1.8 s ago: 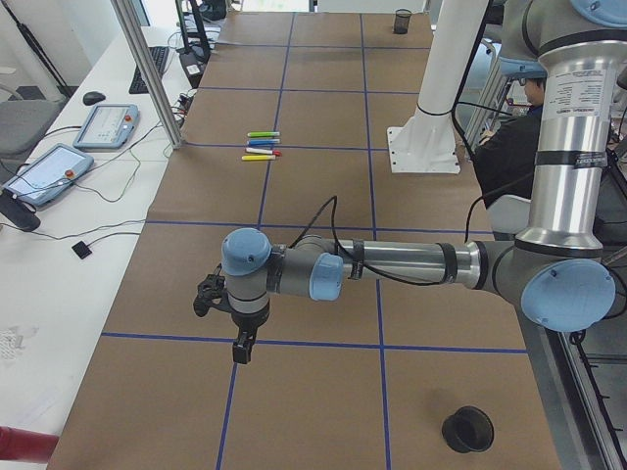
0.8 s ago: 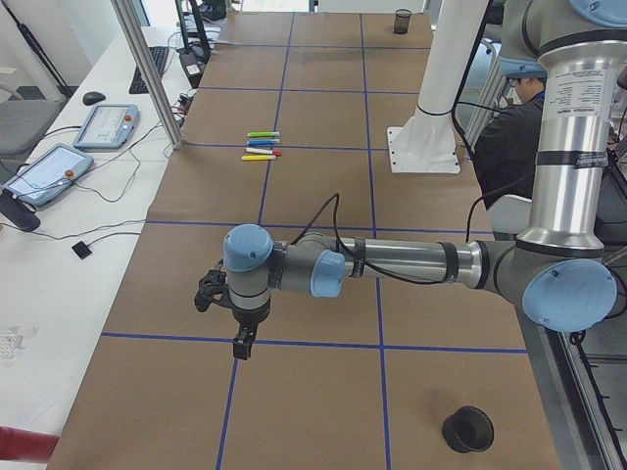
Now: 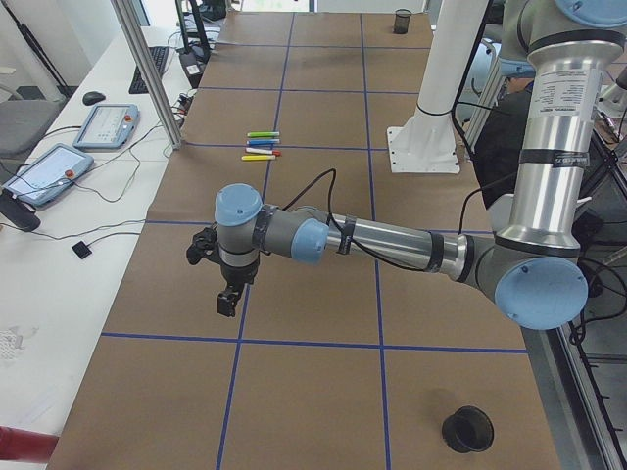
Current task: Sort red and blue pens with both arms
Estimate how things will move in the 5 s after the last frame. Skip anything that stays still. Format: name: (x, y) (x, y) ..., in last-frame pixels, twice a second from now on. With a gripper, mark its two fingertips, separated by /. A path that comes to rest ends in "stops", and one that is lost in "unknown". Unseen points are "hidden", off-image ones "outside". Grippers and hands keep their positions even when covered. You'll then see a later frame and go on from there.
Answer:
robot's left gripper: (231, 314)/(249, 285) (233, 299)/(250, 273) (233, 298)/(250, 272) (233, 298)/(251, 271) (235, 300)/(252, 273) stops
robot's right gripper: (298, 6)/outside (290, 11)/(288, 4) (281, 41)/(281, 34) (272, 74)/(271, 63) (264, 108)/(262, 97) (270, 130)/(266, 119) (272, 142)/(269, 130) (271, 144)/(269, 137) (271, 145)/(271, 140) stops

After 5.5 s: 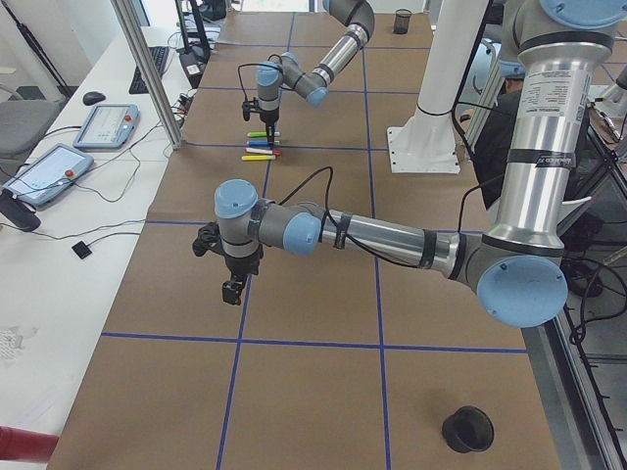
blue pen: (264, 142) (264, 143) (264, 133) (264, 123) (275, 99) (279, 76) (281, 52) (283, 29) (305, 9) hidden hidden
robot's left gripper: (237, 302)/(253, 275) (237, 302)/(253, 275) (237, 302)/(253, 275) (236, 301)/(253, 274) (237, 299)/(254, 272) (243, 296)/(259, 269) (243, 295)/(260, 268) (246, 294)/(263, 267) (252, 291)/(268, 264) stops
robot's right gripper: (271, 148)/(271, 143) (271, 147)/(271, 144) (269, 143)/(269, 140) (272, 127)/(272, 124) (284, 105)/(284, 103) (285, 81)/(285, 79) (283, 53)/(282, 51) (292, 32)/(291, 29) (315, 11)/(314, 9) outside outside

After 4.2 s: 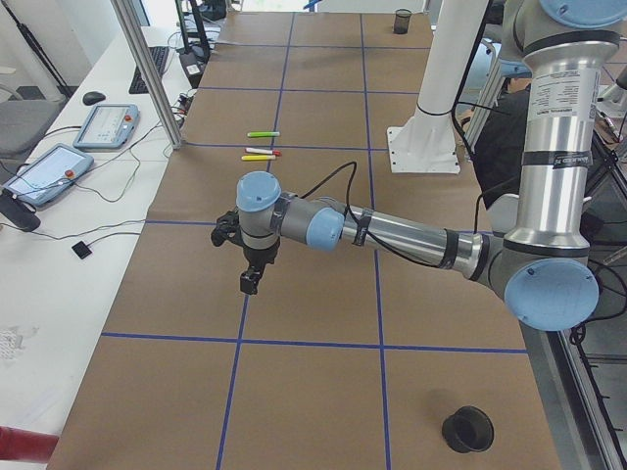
blue pen: (313, 2) hidden hidden hidden hidden (387, 2) (394, 1) (401, 1) (406, 3) stops
robot's left gripper: (253, 292)/(269, 264) (254, 292)/(271, 265) (254, 289)/(271, 262) (253, 282)/(271, 256) (254, 279)/(272, 253) (258, 271)/(276, 245) (264, 266)/(282, 241) (264, 263)/(283, 238) (265, 258)/(284, 233) (269, 255)/(288, 231) (270, 254)/(290, 230)
robot's right gripper: (323, 6)/(322, 4) outside outside outside outside (395, 1)/(395, 0) (401, 2)/(402, 2) outside (414, 1)/(415, 1) stops

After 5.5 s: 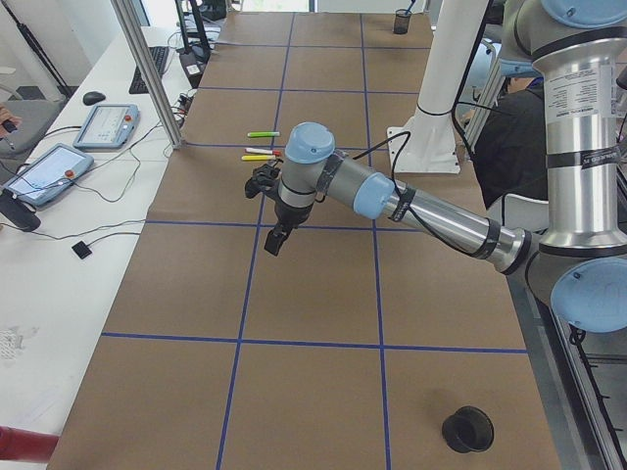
blue pen: (409, 8) (407, 12) (404, 17) stops
robot's left gripper: (273, 253)/(292, 229) (275, 253)/(294, 228) (275, 252)/(294, 227) (275, 250)/(292, 225) (268, 221)/(282, 197) (267, 187)/(280, 166) (273, 166)/(285, 148) (281, 157)/(289, 140) (282, 148)/(288, 132) (276, 147)/(282, 132) (269, 150)/(275, 136)
robot's right gripper: (416, 8)/(417, 7) (414, 10)/(415, 9) (405, 10)/(412, 5) (388, 1)/outside outside outside (328, 2)/outside (310, 4)/outside (302, 7)/outside (299, 10)/(300, 3) (297, 11)/(297, 4)

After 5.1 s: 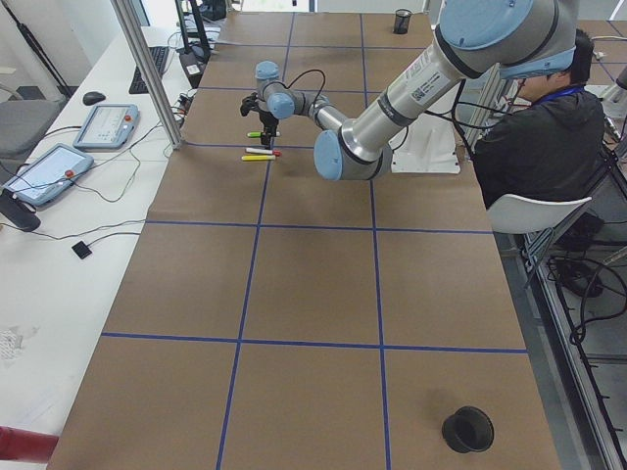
white pen with red cap: (263, 152) (263, 152) (263, 152) (263, 152) (263, 152) (263, 152) (263, 151) (263, 149) (262, 149) (259, 159) (256, 170)
robot's left gripper: (268, 150)/(274, 137) (265, 151)/(270, 142) (265, 151)/(269, 143) (265, 154)/(269, 146) (266, 155)/(270, 147) (266, 155)/(270, 149) (266, 156)/(270, 150) (267, 156)/(269, 152) (267, 149)/(268, 146) (269, 142)/(270, 139) (263, 165)/(264, 161)

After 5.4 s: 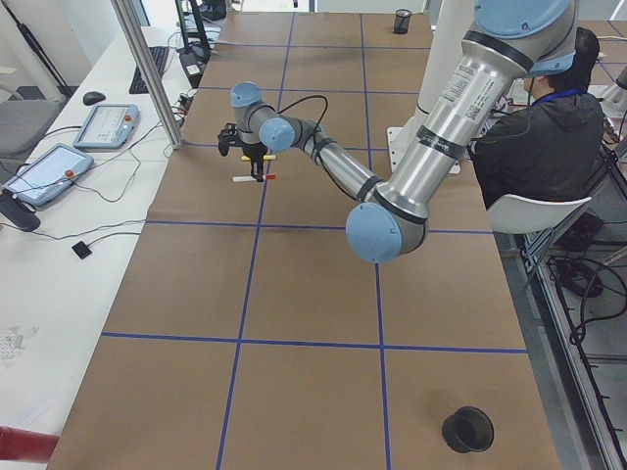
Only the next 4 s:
white pen with red cap: (254, 178) (261, 234) (267, 291) (323, 324) (389, 353) (426, 373) (451, 388) (471, 401) (479, 406)
robot's left gripper: (260, 182)/(260, 179) (252, 227)/(253, 223) (271, 295)/(272, 291) (326, 346)/(327, 340) (403, 363)/(402, 356) (449, 376)/(445, 369) (471, 395)/(468, 388) (482, 401)/(478, 394) (491, 405)/(486, 398)

